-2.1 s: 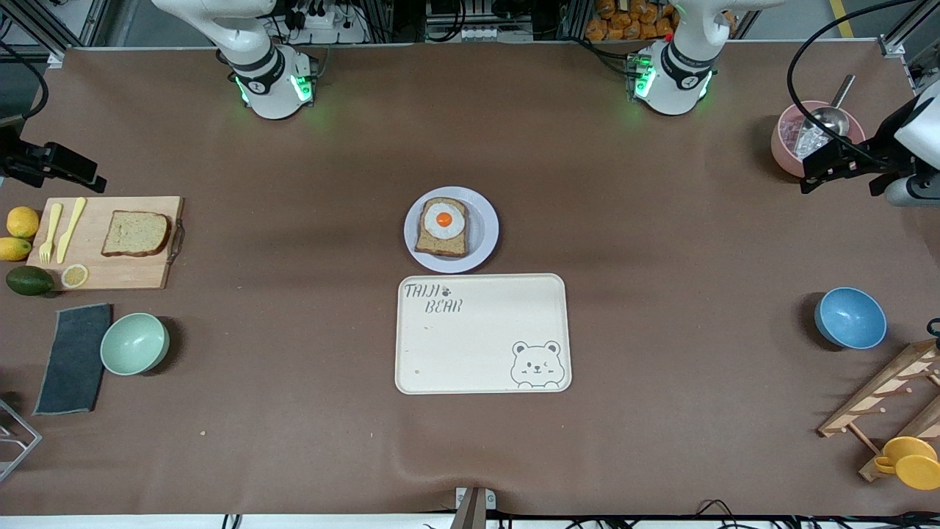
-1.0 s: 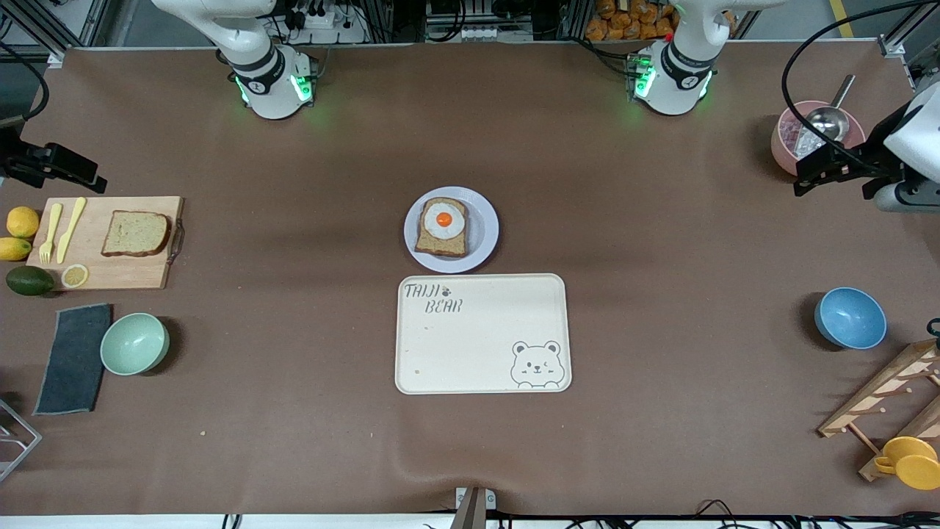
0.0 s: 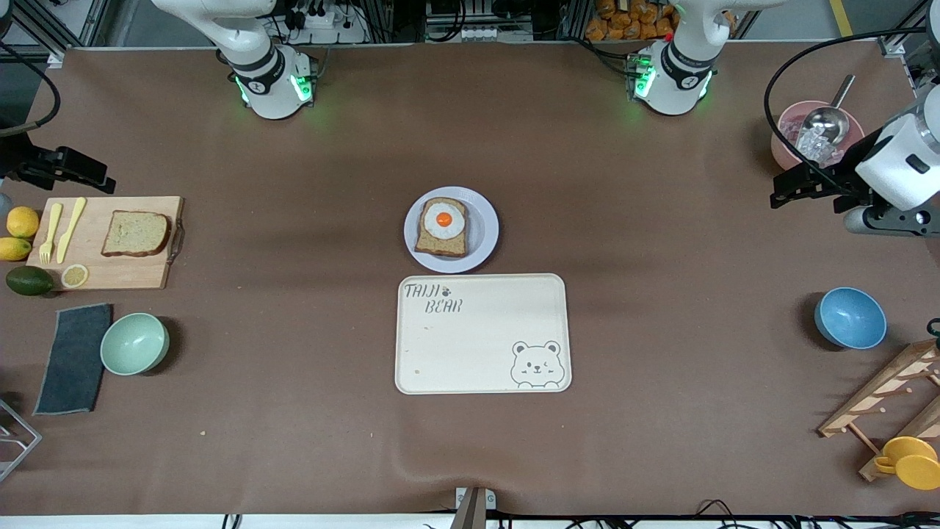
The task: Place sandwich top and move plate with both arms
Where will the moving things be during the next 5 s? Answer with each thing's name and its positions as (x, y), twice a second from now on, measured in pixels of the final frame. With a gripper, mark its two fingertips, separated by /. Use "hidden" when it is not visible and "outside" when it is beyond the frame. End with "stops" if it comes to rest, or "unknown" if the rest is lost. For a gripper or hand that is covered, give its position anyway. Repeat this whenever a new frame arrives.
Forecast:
robot's left gripper: (775, 203)/(832, 207) (771, 204)/(829, 209) (761, 207)/(818, 212) (762, 207)/(819, 212) (762, 207)/(819, 212) (763, 208)/(820, 213) (763, 209)/(819, 214) (758, 212)/(815, 217) (743, 214)/(796, 220) (709, 225)/(758, 233) (689, 226)/(736, 235)
robot's right gripper: (55, 185)/(111, 188) (81, 197)/(131, 200) (80, 212)/(126, 212) (65, 225)/(106, 222) (56, 231)/(97, 228) (68, 225)/(104, 226) (87, 225)/(120, 227) (93, 221)/(126, 224) (108, 221)/(123, 222) (109, 221)/(120, 221) (110, 220)/(112, 219)

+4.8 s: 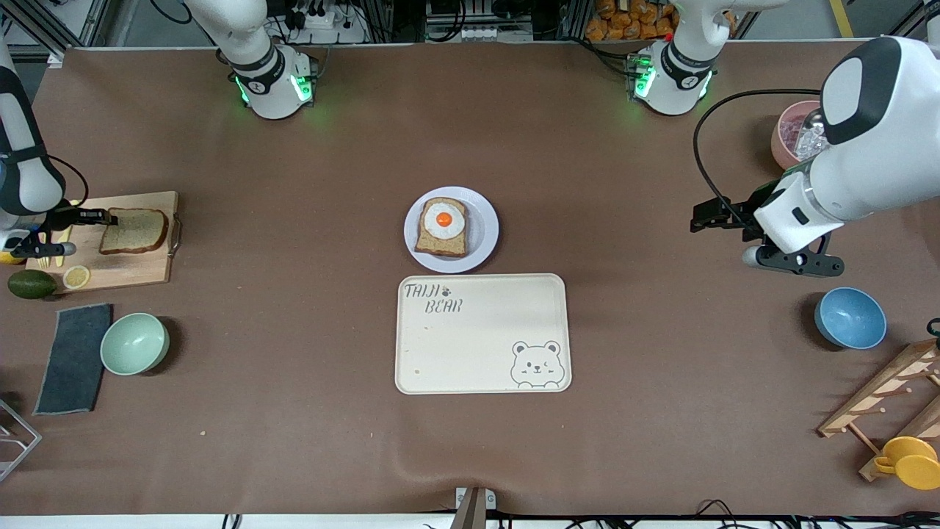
plain bread slice: (135, 231) (135, 231) (128, 235) (128, 247) (187, 266) (296, 267) (351, 241) (405, 216) (442, 201) (439, 217) (443, 221)
robot's left gripper: (695, 227)/(742, 235) (686, 227)/(733, 235) (694, 227)/(741, 235) (714, 220)/(762, 227) (716, 220)/(765, 226) (713, 216)/(762, 224) (714, 215)/(762, 221) (714, 213)/(759, 218) (676, 208)/(714, 211) (642, 219)/(670, 217) (620, 222)/(641, 219)
robot's right gripper: (109, 220)/(115, 220) (110, 219)/(111, 219) (95, 224)/(97, 224) (92, 234)/(94, 233) (147, 256)/(149, 255) (263, 263)/(264, 262) (360, 253)/(360, 251) (404, 219)/(404, 217) (416, 213)/(417, 211) (413, 231)/(414, 229) (419, 244)/(420, 221)

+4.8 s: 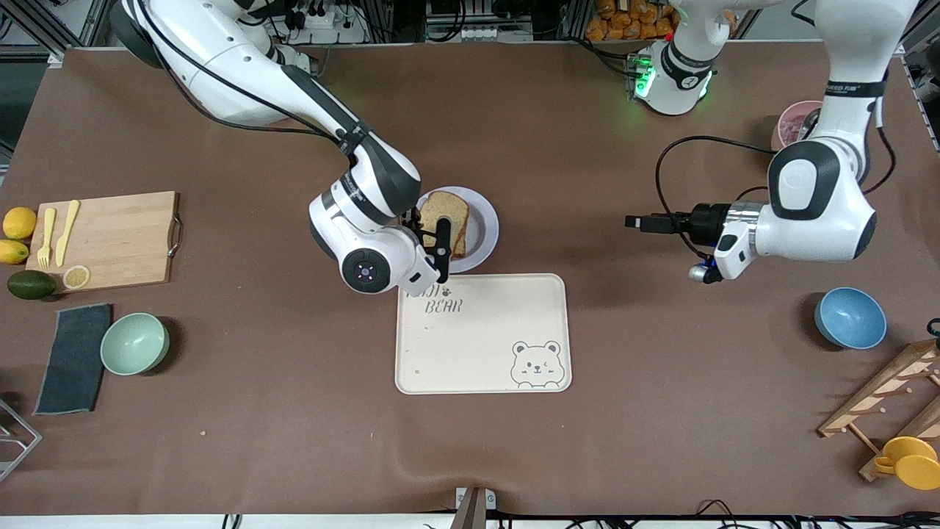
robot's left gripper: (628, 221)/(651, 218) (598, 224)/(616, 222) (568, 225)/(582, 225) (536, 225)/(547, 230) (519, 223)/(529, 233) (502, 227)/(510, 235) (494, 228)/(500, 235) (490, 231)/(495, 236) (484, 231)/(488, 235) stops
robot's right gripper: (419, 239)/(419, 225) (399, 270)/(402, 229) (295, 304)/(307, 265) (254, 281)/(277, 242) (169, 270)/(210, 241) (113, 231)/(167, 225) (64, 178)/(120, 184) (32, 149)/(92, 156) (37, 157)/(96, 164) stops

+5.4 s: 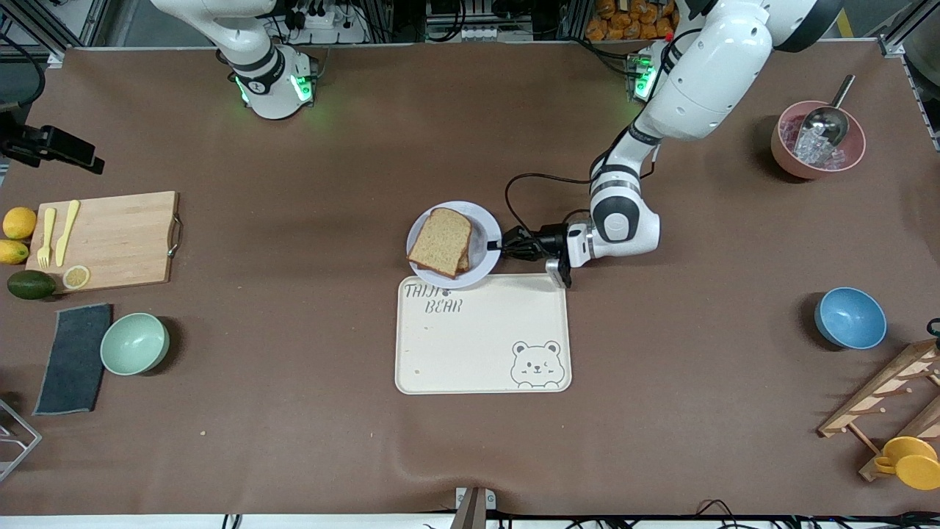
plain bread slice: (441, 242) (451, 264) (460, 285) (476, 311) (480, 329) (478, 338) stops
white round plate: (454, 244) (464, 266) (474, 288) (488, 312) (492, 328) (489, 336) stops
bread slice with fried egg: (444, 242) (453, 264) (463, 286) (479, 312) (483, 328) (480, 336) stops
robot's left gripper: (487, 246)/(487, 247) (497, 265)/(497, 265) (507, 283)/(508, 284) (526, 306)/(526, 307) (530, 325)/(530, 325) (523, 328)/(524, 329) (534, 325)/(539, 328) (572, 325)/(582, 328) (653, 314)/(674, 320) (705, 301)/(751, 314) (769, 291)/(826, 303)

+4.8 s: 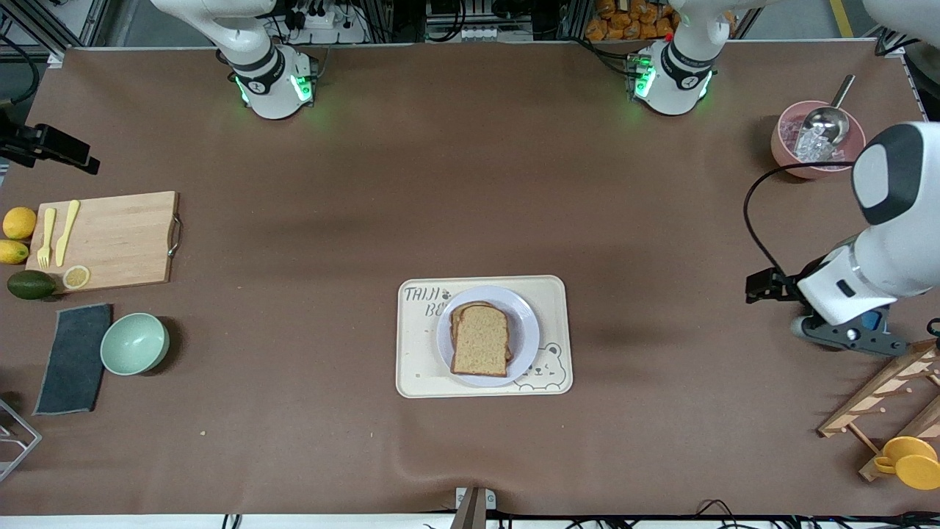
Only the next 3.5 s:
robot's left gripper: (750, 298)/(803, 311) (793, 284)/(853, 294) (812, 241)/(876, 241) (813, 219)/(878, 215) (823, 211)/(891, 209) (817, 201)/(883, 200) (821, 198)/(886, 196) (823, 193)/(886, 191)

